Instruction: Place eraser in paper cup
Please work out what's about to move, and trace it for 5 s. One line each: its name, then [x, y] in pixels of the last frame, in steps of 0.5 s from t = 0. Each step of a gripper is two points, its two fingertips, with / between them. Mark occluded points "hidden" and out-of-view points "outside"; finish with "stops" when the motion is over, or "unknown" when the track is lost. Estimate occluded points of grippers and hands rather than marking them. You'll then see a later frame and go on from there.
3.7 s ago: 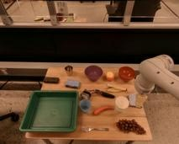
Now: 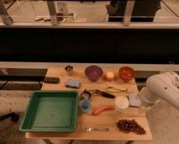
robot's right gripper: [141, 113]/[136, 95] [141, 116]/[135, 95] [136, 115]/[129, 94] [123, 112]/[115, 92] [102, 106]/[94, 88] [87, 95]/[80, 80] [81, 92]/[76, 82] [85, 93]/[79, 80] [84, 92]/[79, 80] [80, 91]/[73, 77] [71, 85]/[62, 73]

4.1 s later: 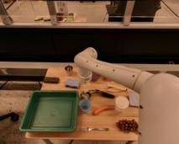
robot's right gripper: [85, 92]/[79, 79] [78, 91]/[70, 76] [70, 85]/[60, 72] [65, 83]/[56, 71] [57, 85]/[49, 72] [55, 83]/[49, 70] [55, 84]/[50, 71] [54, 84]/[48, 72] [54, 85]/[48, 73] [56, 87]/[49, 76] [56, 85]/[50, 75]

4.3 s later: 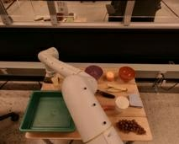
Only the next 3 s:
black rectangular eraser: [52, 80] [51, 80] [51, 80] [53, 80] [55, 79] [60, 76] [64, 73]
robot's right gripper: [55, 86]/[49, 75] [56, 86]/[50, 75] [55, 83]/[51, 76] [55, 84]/[51, 77] [59, 79]/[56, 74] [64, 76]/[61, 69] [71, 75]/[69, 68]

